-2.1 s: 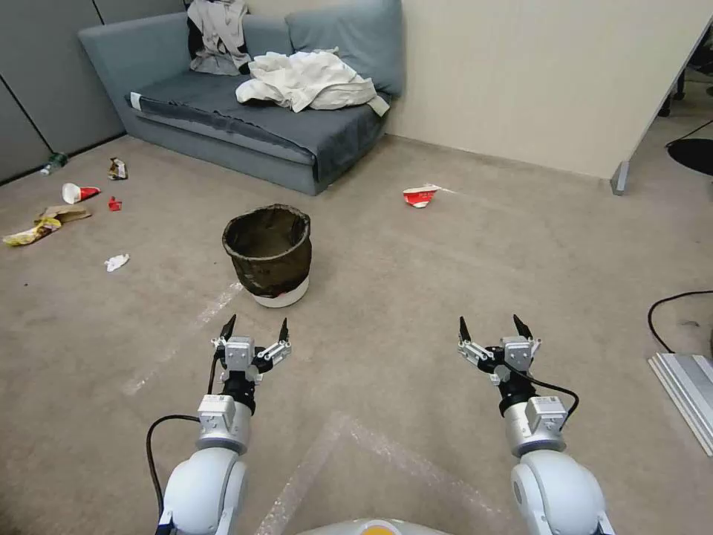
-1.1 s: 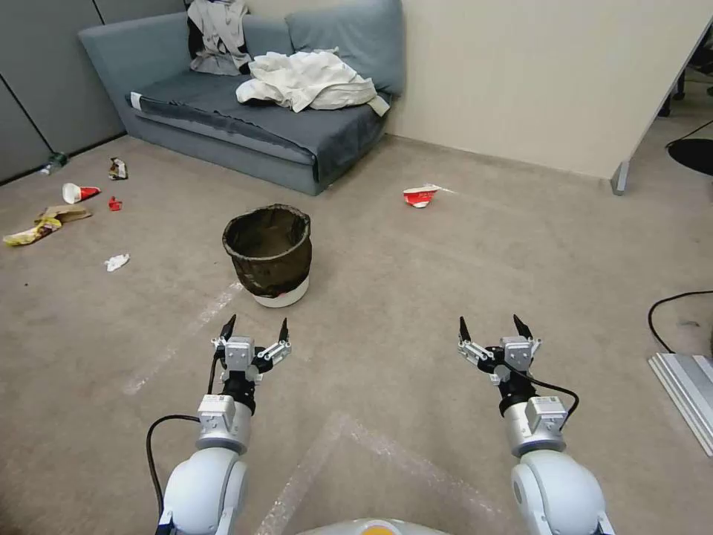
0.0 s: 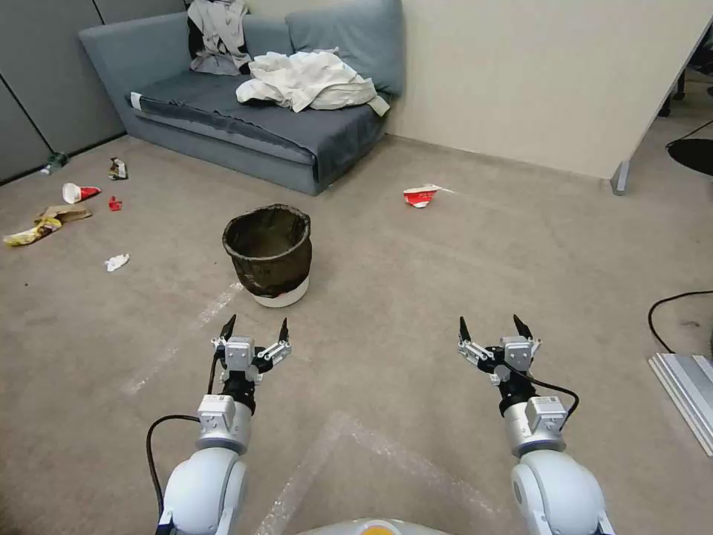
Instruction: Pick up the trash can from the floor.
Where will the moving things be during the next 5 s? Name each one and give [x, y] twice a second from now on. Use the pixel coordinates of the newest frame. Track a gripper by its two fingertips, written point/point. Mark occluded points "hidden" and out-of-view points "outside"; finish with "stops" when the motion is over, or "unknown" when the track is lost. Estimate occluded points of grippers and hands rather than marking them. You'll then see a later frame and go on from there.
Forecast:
trash can with dark liner: [269, 255] [269, 255] [269, 255] [278, 253] [299, 250] [320, 248] [334, 247] [334, 254] [332, 266] [330, 278] [329, 293]
robot's left gripper: [237, 316]/[288, 318] [176, 306]/[244, 304] [179, 310]/[246, 309] [181, 310]/[248, 310] [185, 309]/[252, 311] [186, 309]/[253, 311] [184, 304]/[252, 305] [182, 302]/[250, 303] stops
robot's right gripper: [514, 312]/[461, 314] [535, 312]/[476, 309] [542, 313]/[482, 309] [546, 314]/[486, 309] stops

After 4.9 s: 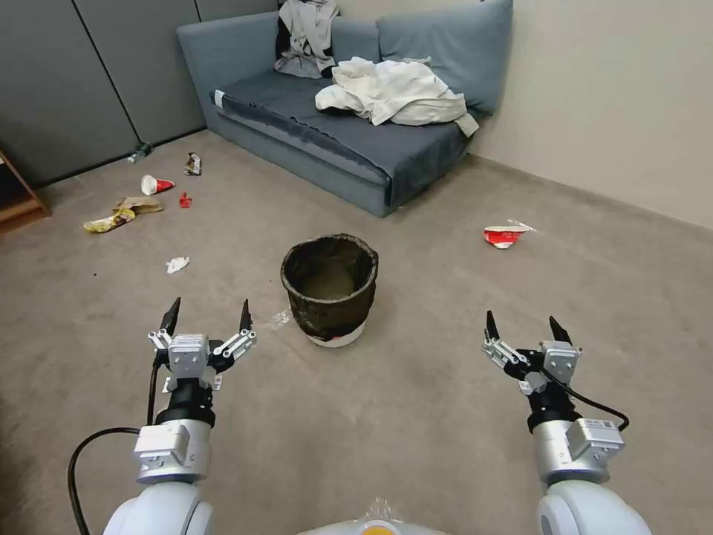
trash can with dark liner: [330, 290] [326, 305] [323, 327] [323, 335] stops
robot's left gripper: [181, 300]/[249, 300] [175, 298]/[243, 297] [176, 295]/[244, 294] [193, 296]/[254, 296] [232, 297]/[281, 298] [263, 304]/[308, 307] [265, 307]/[308, 309] [253, 306]/[297, 308] [248, 321]/[292, 321] [254, 332]/[294, 332] [269, 333]/[284, 333]

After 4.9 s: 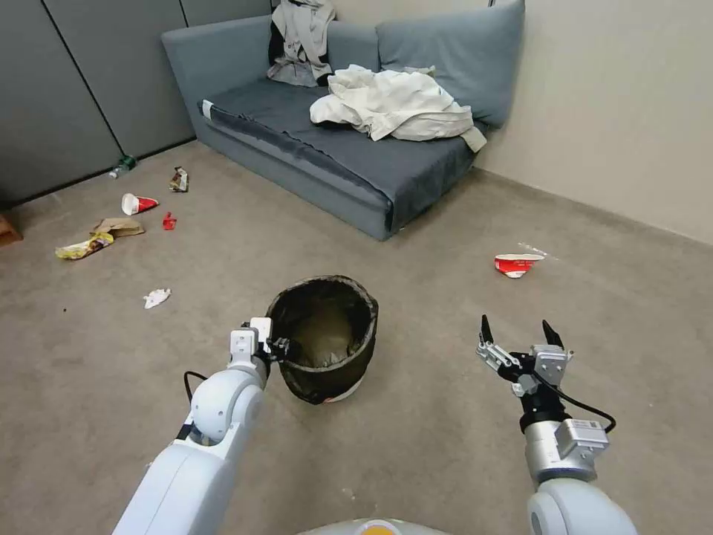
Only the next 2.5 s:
trash can with dark liner: [322, 339] [324, 333] [326, 327] [330, 326] [336, 329] [342, 332]
robot's left gripper: [267, 334]/[288, 334] [278, 334]/[282, 334] [269, 311]/[272, 311] [285, 301]/[288, 301] stops
robot's right gripper: [544, 318]/[484, 312] [547, 317]/[487, 311] [555, 314]/[494, 307] [559, 312]/[497, 305] [565, 313]/[502, 305] [574, 313]/[511, 303]

